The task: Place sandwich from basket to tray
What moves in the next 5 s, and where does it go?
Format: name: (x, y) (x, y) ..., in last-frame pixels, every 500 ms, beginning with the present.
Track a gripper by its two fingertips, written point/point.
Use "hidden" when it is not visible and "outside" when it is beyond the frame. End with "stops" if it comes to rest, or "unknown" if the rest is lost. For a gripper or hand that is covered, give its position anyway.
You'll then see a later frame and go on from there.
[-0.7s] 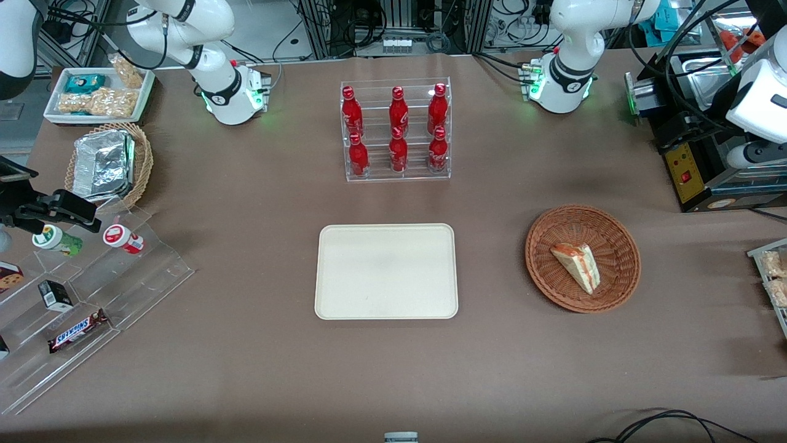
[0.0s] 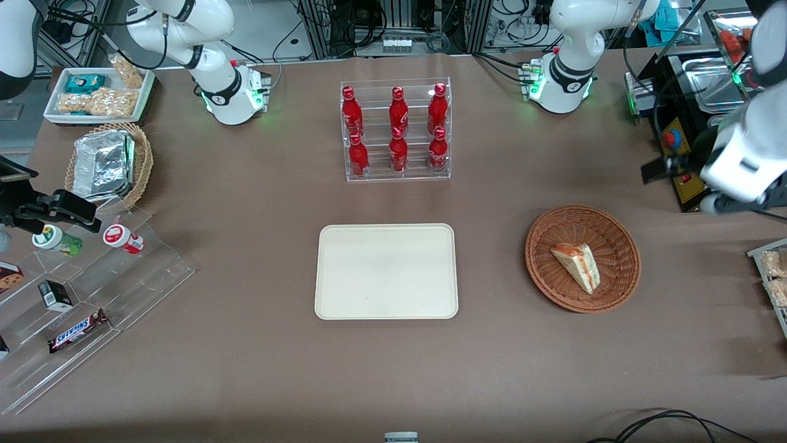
triangular sandwich: (578, 266) (578, 266) (578, 266) (578, 266) (578, 266) (576, 264) (567, 259) (558, 253) (473, 251) (418, 259) (404, 270)
gripper: (648, 179)/(697, 170) (614, 252)/(647, 234) (584, 265)/(607, 245) (577, 265)/(599, 244) (582, 273)/(602, 251) (565, 271)/(585, 250) (578, 272)/(584, 264) (567, 250)/(571, 247) (473, 226)/(478, 225) (416, 242)/(421, 242) (397, 258)/(406, 257)

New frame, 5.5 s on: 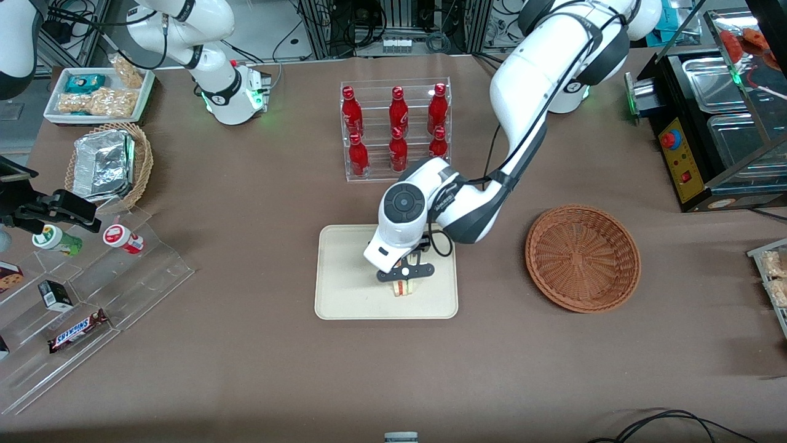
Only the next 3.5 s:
gripper: (386, 258)/(413, 254) (424, 235)/(464, 223) (528, 201)/(570, 184) (640, 181)/(685, 165) (654, 155)/(703, 142) (660, 152)/(709, 138) (658, 137)/(709, 125) (665, 141)/(716, 129)

